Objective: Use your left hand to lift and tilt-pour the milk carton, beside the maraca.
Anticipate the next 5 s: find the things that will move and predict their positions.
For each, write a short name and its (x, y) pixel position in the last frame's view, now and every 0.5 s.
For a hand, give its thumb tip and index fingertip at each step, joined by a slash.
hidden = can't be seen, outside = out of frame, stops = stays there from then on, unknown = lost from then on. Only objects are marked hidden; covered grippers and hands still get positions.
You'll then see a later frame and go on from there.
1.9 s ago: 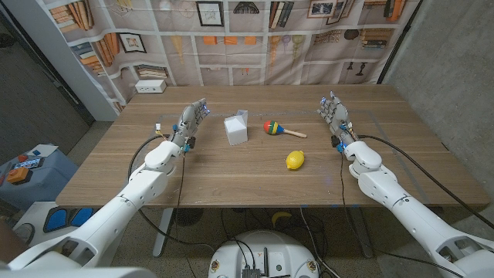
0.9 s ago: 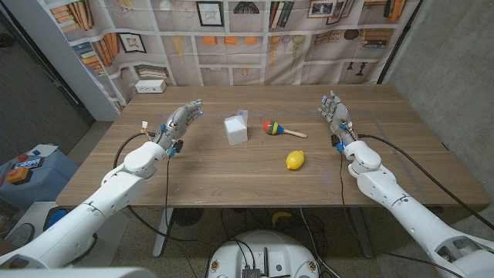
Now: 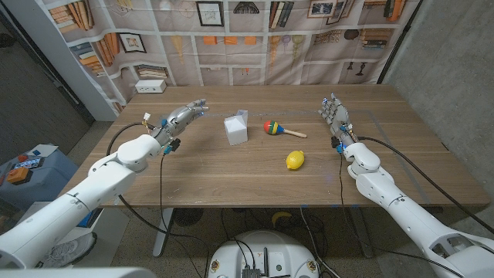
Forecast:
left robot hand: (208, 108) (211, 114) (213, 119) (218, 126) (223, 131) (228, 135) (231, 136) (234, 137) stops
right robot hand: (332, 93)/(325, 99) (332, 95)/(325, 100) (331, 96)/(324, 101) (332, 98)/(324, 102) (333, 99)/(325, 104) (334, 100)/(326, 105) (337, 102)/(330, 107) stops

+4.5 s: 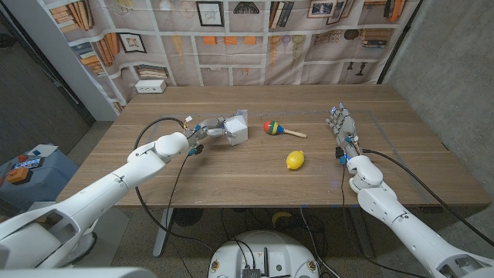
white milk carton: (236, 129) (235, 127) (235, 125) (234, 123) (232, 119) (230, 116) (228, 113) (228, 114) (226, 114) (222, 113) (218, 113)
left robot hand: (235, 136) (235, 134) (235, 131) (235, 129) (233, 125) (231, 122) (228, 117) (227, 118) (222, 118) (218, 116) (214, 116)

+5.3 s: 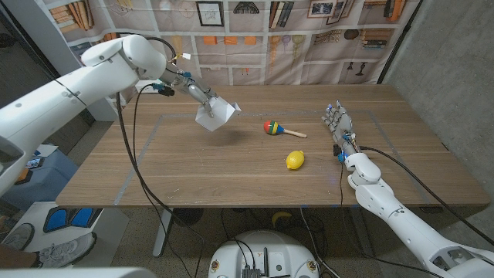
white milk carton: (215, 113) (212, 111) (211, 110) (209, 109) (207, 109) (206, 110) (205, 111) (203, 111) (203, 111) (205, 110) (207, 109)
left robot hand: (212, 117) (209, 115) (208, 114) (205, 114) (204, 115) (203, 117) (202, 118) (200, 118) (200, 118) (202, 118) (205, 117)
right robot hand: (338, 101)/(329, 105) (339, 102)/(330, 106) (339, 103)/(330, 107) (340, 105)/(330, 109) (342, 107)/(332, 110) (343, 108)/(333, 112) (344, 109)/(334, 113) stops

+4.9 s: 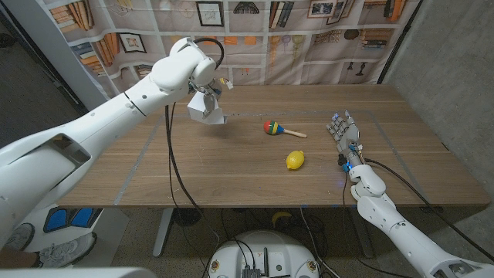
white milk carton: (206, 109) (211, 108) (215, 109) (219, 108) (220, 107) (220, 107) (221, 107) (223, 110) (224, 115) (226, 121) (226, 128)
left robot hand: (204, 117) (209, 117) (216, 117) (221, 116) (224, 114) (225, 114) (228, 115) (230, 117) (232, 120) (234, 123) (235, 124)

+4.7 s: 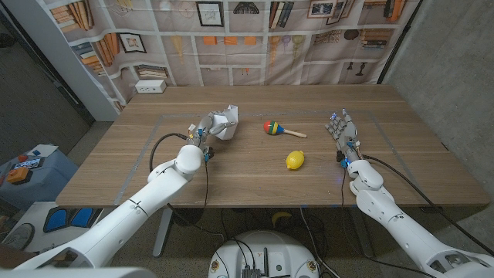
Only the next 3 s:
left robot hand: (235, 123) (235, 125) (234, 129) (232, 127) (230, 125) (225, 117) (218, 111)
right robot hand: (343, 109)/(334, 114) (343, 109)/(333, 113) (343, 109)/(333, 113) (343, 109)/(334, 112) (343, 108)/(334, 112) (341, 105)/(333, 109) (339, 100)/(331, 104)

